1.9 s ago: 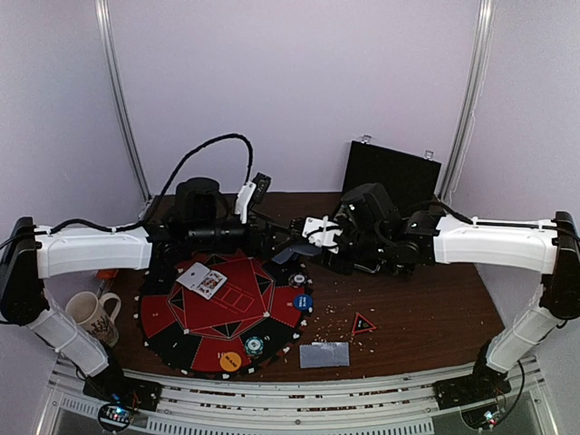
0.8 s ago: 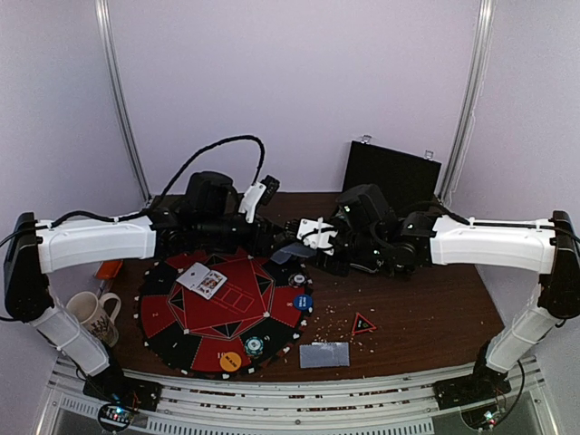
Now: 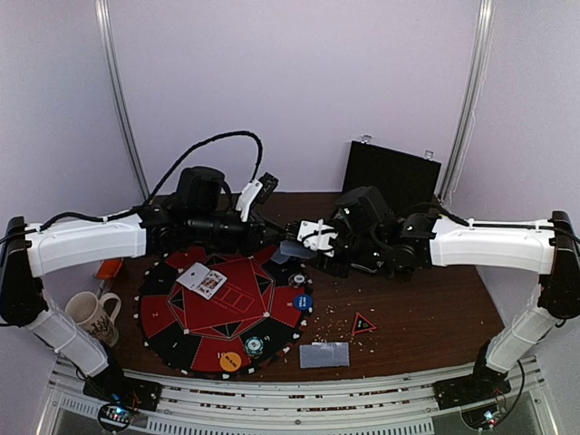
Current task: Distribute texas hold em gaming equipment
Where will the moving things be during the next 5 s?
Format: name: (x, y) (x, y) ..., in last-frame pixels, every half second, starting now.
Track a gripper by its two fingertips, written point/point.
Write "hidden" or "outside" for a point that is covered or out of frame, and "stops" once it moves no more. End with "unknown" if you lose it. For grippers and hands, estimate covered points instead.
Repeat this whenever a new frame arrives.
king playing card with blue back: (296, 249) (248, 213) hidden hidden hidden hidden hidden (224, 289) stops
blue-backed playing card: hidden (318, 243) (321, 242) (323, 241) (323, 241) (323, 241) (323, 241) (323, 241) (317, 238) (310, 244) (307, 248)
deck of blue-backed cards: (303, 252) (318, 244) (321, 243) (323, 242) (323, 242) (323, 242) (323, 242) (323, 242) (318, 239) (311, 245) (308, 249)
left gripper: (289, 236)/(288, 238) (236, 204)/(235, 208) (248, 241)/(247, 244) (253, 281)/(251, 284) (250, 300)/(248, 302) (248, 298)/(246, 301) (249, 299)/(246, 305) (246, 294)/(243, 302) (278, 241)/(276, 246) (304, 225)/(303, 235) (309, 231)/(306, 242)
right gripper: (290, 234)/(299, 257) (308, 228)/(316, 249) (312, 227)/(319, 249) (314, 227)/(321, 248) (314, 227)/(321, 248) (314, 227)/(321, 248) (314, 227)/(321, 248) (314, 227)/(321, 248) (309, 223)/(316, 245) (301, 228)/(309, 250) (298, 231)/(306, 254)

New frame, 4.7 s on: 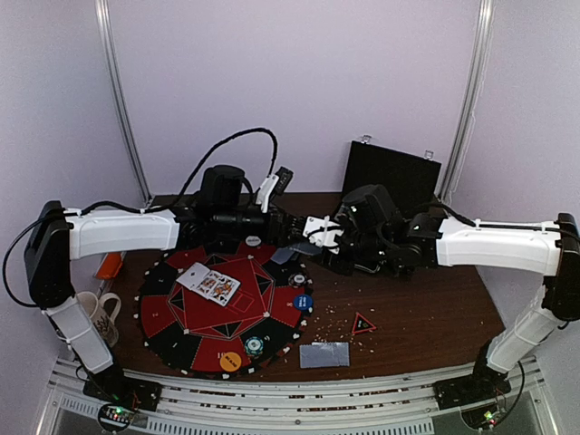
blue-backed playing card: (307, 248) (307, 247) (305, 246) (302, 246) (300, 245) (293, 244) (266, 241) (240, 287) (241, 297) (242, 304) (241, 304)
deck of blue-backed cards: (308, 249) (309, 249) (309, 248) (309, 248) (309, 248) (311, 246) (318, 236) (324, 237) stops
left gripper: (313, 227)/(311, 240) (307, 233)/(304, 244) (300, 235)/(297, 243) (297, 231)/(295, 235) (295, 229)/(294, 232) (285, 232)/(284, 235) (255, 237)/(254, 241) (232, 285)/(231, 289) (237, 285)/(234, 292) (239, 289)/(235, 298) (237, 299)/(235, 305)
right gripper: (297, 231)/(305, 254) (298, 231)/(306, 254) (298, 230)/(306, 254) (297, 231)/(306, 254) (296, 231)/(305, 254) (298, 229)/(307, 252) (307, 220)/(315, 243) (315, 221)/(322, 244) stops

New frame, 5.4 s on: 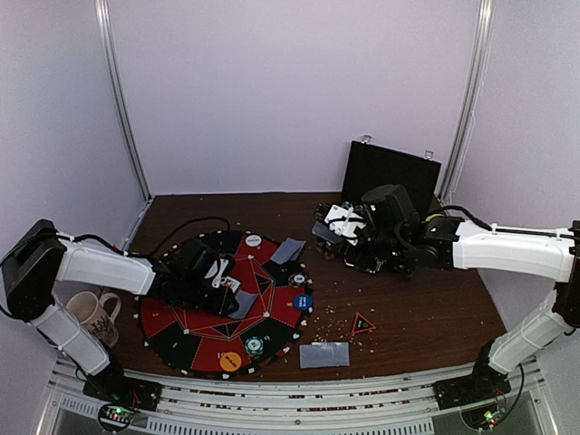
blue-backed playing card: (327, 233) (326, 233) (328, 236) (328, 236) (327, 238) (326, 240) (307, 257) (292, 265) (292, 264) (289, 264) (279, 255)
deck of blue-backed cards: (327, 234) (327, 234) (328, 236) (328, 237) (327, 238) (326, 241) (307, 258) (294, 266) (294, 266) (294, 266) (305, 254)
left gripper: (239, 304)/(237, 309) (236, 306)/(233, 311) (240, 303)/(238, 307) (236, 300)/(234, 304) (238, 292)/(234, 299) (240, 285)/(234, 295) (265, 240)/(263, 248) (288, 248)/(286, 260) (284, 250)/(283, 255) (279, 253)/(278, 256) (266, 247)/(265, 251)
right gripper: (318, 217)/(324, 240) (317, 217)/(324, 240) (319, 219)/(325, 243) (319, 219)/(325, 243) (318, 221)/(325, 245) (317, 223)/(325, 247) (296, 241)/(305, 263) (281, 249)/(291, 271) (281, 248)/(291, 270) (281, 249)/(291, 270) (293, 237)/(302, 259)

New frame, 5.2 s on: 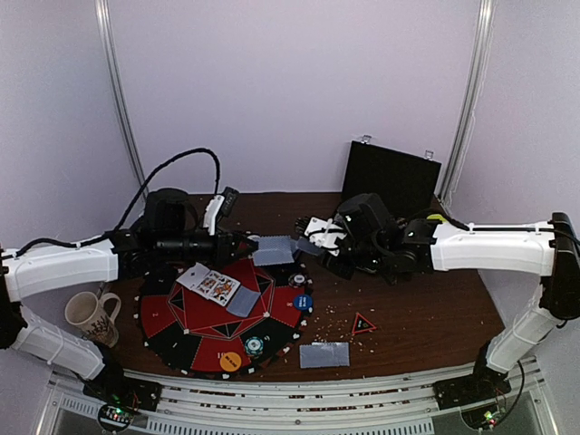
blue-backed playing card: (273, 250) (250, 240) (251, 241) (248, 237) (234, 211) (226, 201) (237, 211) (264, 259) (271, 307) stops
deck of blue-backed cards: (312, 247) (363, 263) (393, 299) stops
left gripper: (259, 244)/(258, 247) (238, 237)/(237, 240) (238, 237)/(237, 241) (235, 234)/(234, 237) (218, 212)/(218, 216) (211, 205)/(212, 209) (211, 205)/(211, 210) (211, 213)/(208, 222) (208, 222)/(203, 235) stops
right gripper: (300, 229)/(309, 253) (351, 250)/(358, 270) (377, 292)/(385, 310) (359, 287)/(367, 303) (292, 215)/(294, 222) (261, 193)/(260, 200) (251, 204)/(250, 209) (272, 249)/(274, 253) (276, 294)/(279, 298) (276, 297)/(279, 301) (276, 300)/(279, 304)

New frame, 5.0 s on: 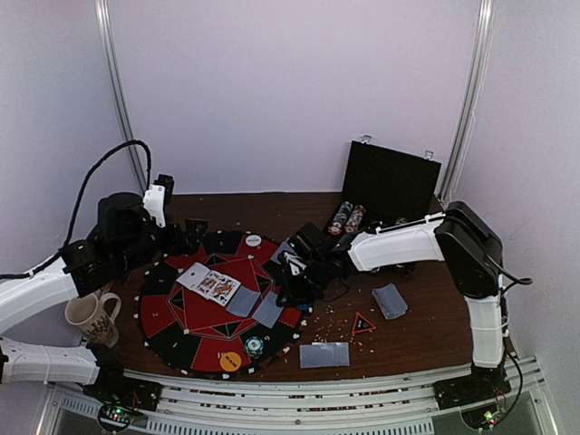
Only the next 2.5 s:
left gripper: (208, 221)/(203, 234) (207, 221)/(203, 234) (207, 218)/(202, 232) (189, 194)/(185, 214) (177, 212)/(176, 232) (165, 231)/(166, 251)
right gripper: (276, 300)/(279, 304) (270, 294)/(273, 300) (263, 277)/(267, 288) (351, 164)/(354, 185) (398, 203)/(397, 223) (443, 248)/(439, 267)

